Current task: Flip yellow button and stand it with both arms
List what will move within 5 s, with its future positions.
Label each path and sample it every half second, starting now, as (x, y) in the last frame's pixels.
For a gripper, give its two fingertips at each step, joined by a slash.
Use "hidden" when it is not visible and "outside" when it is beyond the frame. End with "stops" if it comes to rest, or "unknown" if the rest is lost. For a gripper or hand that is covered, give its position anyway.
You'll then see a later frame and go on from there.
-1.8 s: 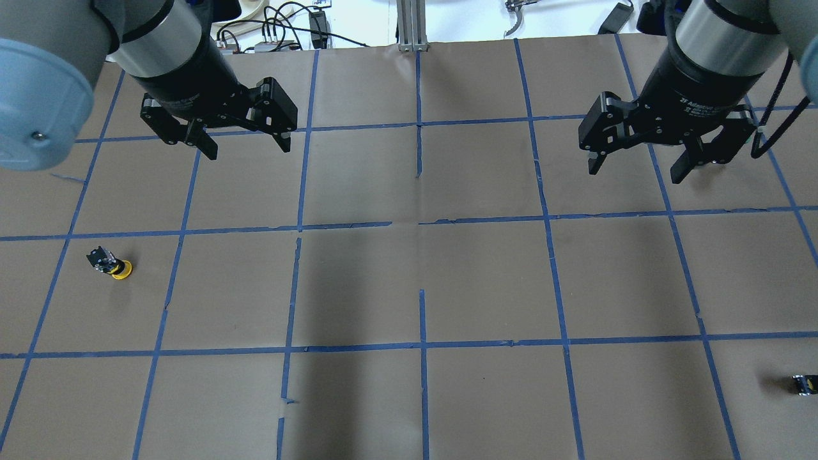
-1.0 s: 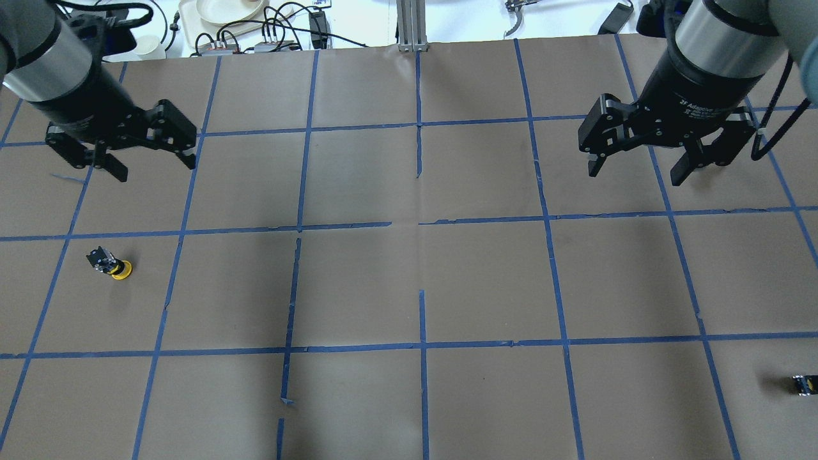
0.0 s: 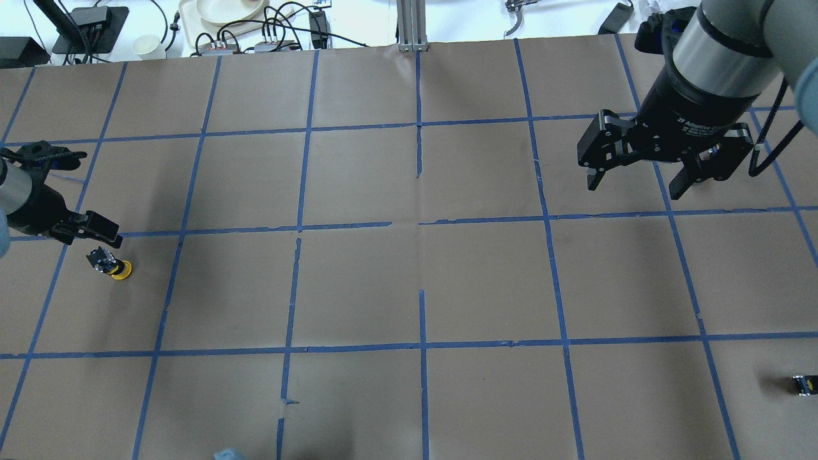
yellow push button: (110, 264) (110, 265) (111, 266) (117, 265) (147, 252) (262, 227) (384, 194) (442, 175) (486, 155) (508, 131) (519, 118)
robot's left gripper: (72, 240)/(117, 243) (88, 243)/(118, 266) (94, 254)/(116, 282) (101, 262)/(112, 275) (149, 240)/(159, 250) (272, 228)/(277, 231) (385, 197)/(385, 194) (461, 176)/(457, 171) (493, 164)/(488, 159) (507, 139)/(499, 134) (518, 124)/(509, 119)
robot's right gripper: (594, 184)/(671, 193) (594, 185)/(671, 194) (594, 185)/(670, 194) (594, 185)/(670, 194) (594, 184)/(671, 193) (597, 179)/(673, 190) (613, 158)/(681, 182) (587, 137)/(645, 178) (558, 104)/(602, 162) (538, 86)/(572, 153) (529, 72)/(557, 145)

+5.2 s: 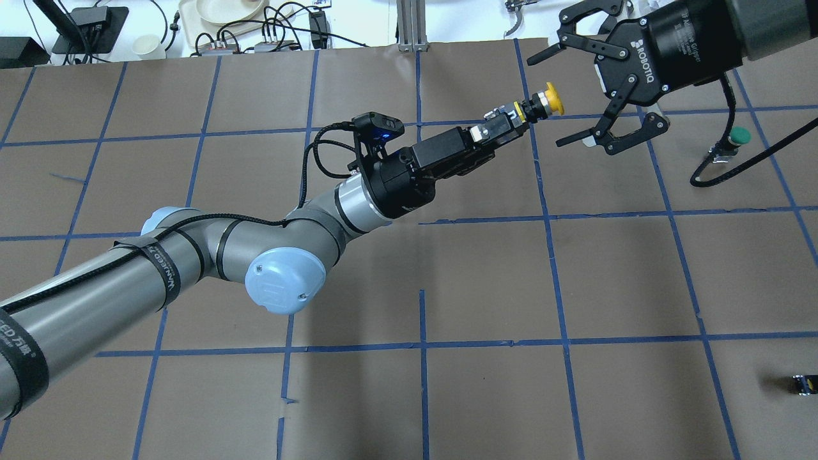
yellow push button: (524, 114) (526, 113) (529, 108) (539, 101) (571, 97) (602, 93) (630, 104) (700, 167) (736, 203) (763, 214) (768, 219)
robot's left gripper: (520, 124)/(512, 119) (523, 125)/(514, 120) (524, 123)/(515, 118) (526, 122)/(514, 117) (536, 130)/(527, 123) (476, 120)/(502, 127) (356, 123)/(405, 133) (202, 146)/(260, 155) (176, 161)/(239, 164) (182, 174)/(248, 174) (176, 177)/(244, 178)
robot's right gripper: (528, 67)/(555, 141) (530, 65)/(555, 135) (527, 84)/(541, 123) (528, 88)/(539, 117) (540, 74)/(550, 103) (592, 66)/(602, 94) (656, 101)/(671, 121) (700, 152)/(719, 156) (723, 180)/(737, 175) (773, 202)/(782, 191) (773, 215)/(777, 201)

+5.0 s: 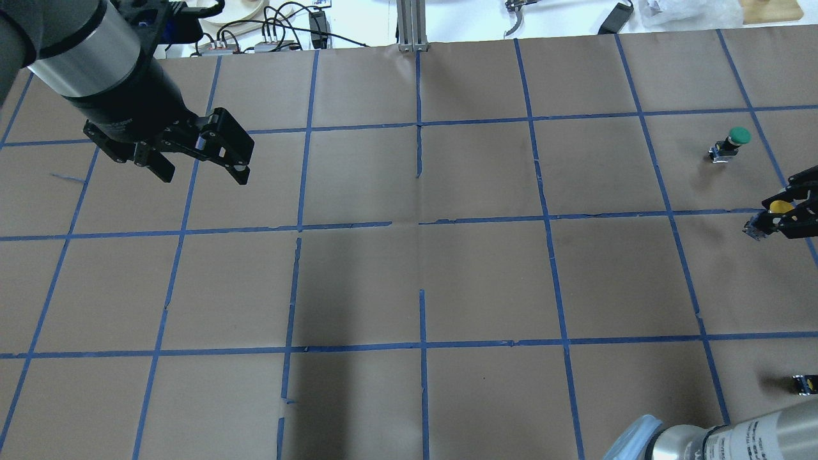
yellow push button: (768, 218) (772, 229) (770, 235) stops
robot's left gripper: (176, 177)/(244, 178) (175, 174)/(244, 174) (174, 165)/(243, 162) (170, 170)/(239, 164) (168, 173)/(237, 166) (160, 175)/(231, 168) (159, 174)/(230, 167) (162, 176)/(232, 170) (171, 181)/(239, 174) stops
robot's right gripper: (773, 214)/(777, 200) (777, 227)/(779, 212) (776, 232)/(778, 217) (777, 237)/(779, 216) (785, 239)/(791, 201) (787, 214)/(808, 185) (736, 171)/(783, 168) (637, 152)/(705, 168) (604, 179)/(681, 198) stops

